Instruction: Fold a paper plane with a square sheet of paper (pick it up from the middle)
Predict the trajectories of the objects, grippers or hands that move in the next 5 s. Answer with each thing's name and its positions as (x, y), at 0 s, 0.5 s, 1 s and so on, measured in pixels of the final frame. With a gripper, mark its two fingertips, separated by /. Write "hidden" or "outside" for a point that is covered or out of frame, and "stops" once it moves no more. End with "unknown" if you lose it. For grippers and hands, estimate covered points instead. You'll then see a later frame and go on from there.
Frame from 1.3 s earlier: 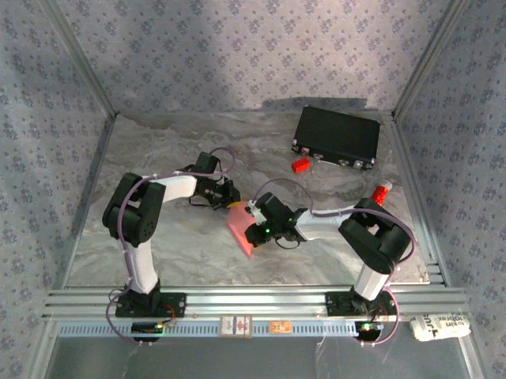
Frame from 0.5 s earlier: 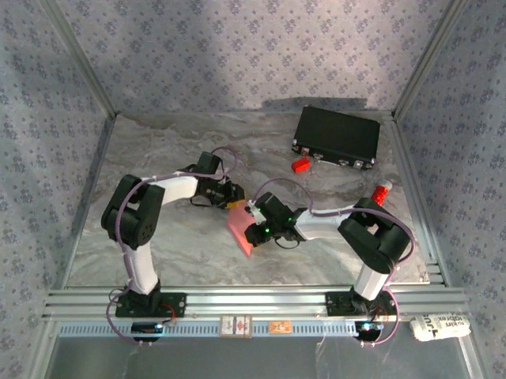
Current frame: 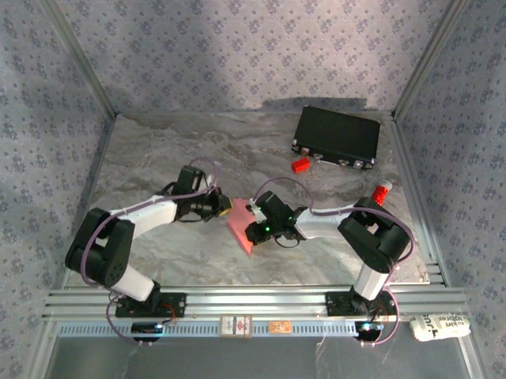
robot's left gripper: (233, 207)/(233, 207) (248, 236)/(248, 236) (249, 242)/(249, 242) (249, 247)/(249, 247) (248, 249)/(248, 249) (247, 247)/(247, 247) (238, 229)/(238, 229) (242, 231)/(242, 231) (239, 234)/(239, 234) (233, 226)/(233, 226) (232, 225)/(233, 225)

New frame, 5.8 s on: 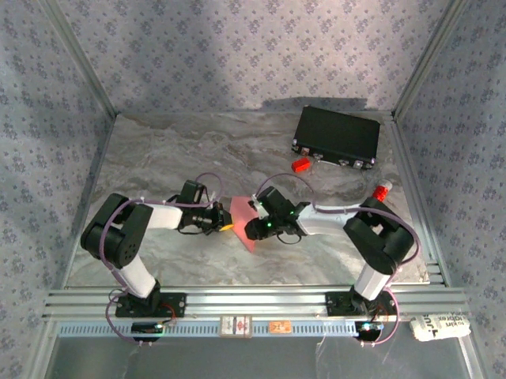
robot's left gripper: (234, 224)/(234, 224) (234, 224)/(234, 224) (234, 224)/(234, 224) (233, 224)/(234, 223) (239, 219)/(241, 218) (243, 227)/(244, 226) stops
robot's right gripper: (248, 233)/(254, 231) (246, 234)/(249, 233) (239, 241)/(240, 241) (242, 242)/(243, 242) (242, 241)/(243, 241) (243, 240)/(244, 240) (242, 243)/(244, 243) (243, 245)/(244, 245) (244, 246)/(246, 246) (247, 250)/(249, 249) (253, 255)/(255, 255)

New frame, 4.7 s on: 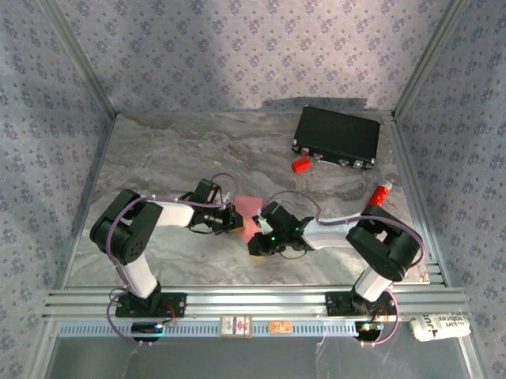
pink folded paper: (248, 220) (248, 219) (247, 218) (247, 218) (246, 217) (245, 216) (243, 214) stops
robot's right gripper: (249, 252)/(251, 251) (249, 248)/(251, 247) (245, 243)/(246, 243) (249, 244)/(249, 244) (249, 244)/(250, 244) (249, 244)/(250, 244) (250, 243)/(250, 243) (248, 241)/(248, 241) (245, 236)/(246, 237) (247, 237)/(247, 237) (244, 224)/(244, 224)

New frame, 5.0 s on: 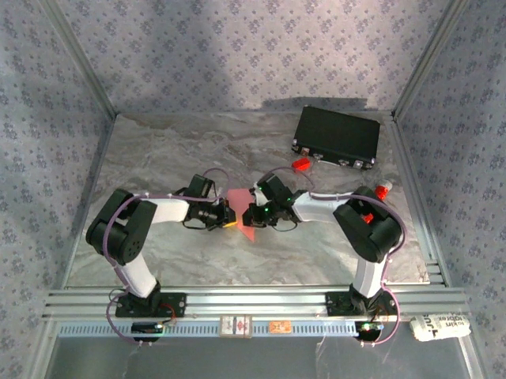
pink folded paper: (242, 211) (242, 211) (242, 211) (242, 211) (242, 211) (242, 211) (243, 212) (243, 213) (243, 213) (243, 214) (248, 222)
robot's left gripper: (236, 221)/(236, 221) (236, 221)/(236, 221) (233, 220)/(233, 220) (231, 218)/(231, 218) (228, 217)/(228, 217) (221, 212)/(222, 211) (238, 217)/(238, 217) (238, 220)/(238, 220) (237, 220)/(238, 220) (237, 220)/(237, 220) (243, 231)/(246, 230)
robot's right gripper: (243, 224)/(244, 224) (249, 229)/(249, 229) (249, 229)/(249, 229) (250, 230)/(250, 230) (250, 230)/(250, 230) (251, 231)/(251, 231) (251, 232)/(252, 232) (242, 228)/(242, 228) (246, 237)/(247, 237) (258, 245)/(260, 245) (263, 227)/(276, 227)

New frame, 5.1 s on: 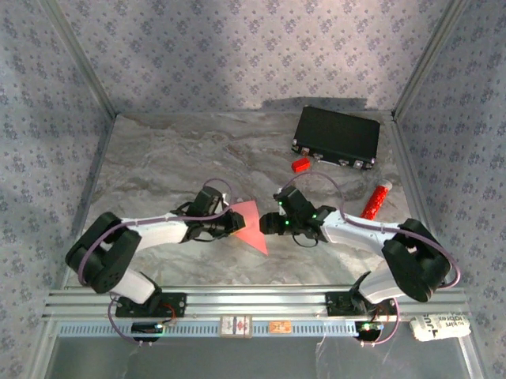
robot's left gripper: (241, 227)/(245, 225) (226, 219)/(233, 214) (227, 223)/(233, 218) (226, 225)/(233, 219) (227, 223)/(237, 214) (234, 217)/(242, 210) (240, 210)/(243, 207) stops
robot's right gripper: (262, 226)/(277, 225) (258, 229)/(271, 227) (253, 228)/(263, 227) (255, 228)/(260, 228) (260, 225)/(261, 225) (259, 224)/(260, 224) (258, 222)/(269, 221) (250, 245)/(262, 237) (251, 242)/(259, 235) (254, 241)/(259, 237) (258, 238)/(260, 236)

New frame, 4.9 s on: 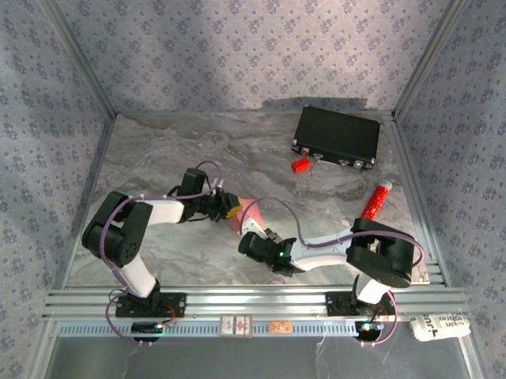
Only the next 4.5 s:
robot's left gripper: (241, 209)/(243, 206) (241, 208)/(241, 207) (241, 208)/(241, 208) (241, 208)/(241, 208) (236, 210)/(242, 201) (232, 204)/(239, 195) (231, 207)/(239, 197) (232, 206)/(237, 200) (240, 210)/(241, 209) (248, 213)/(248, 212)

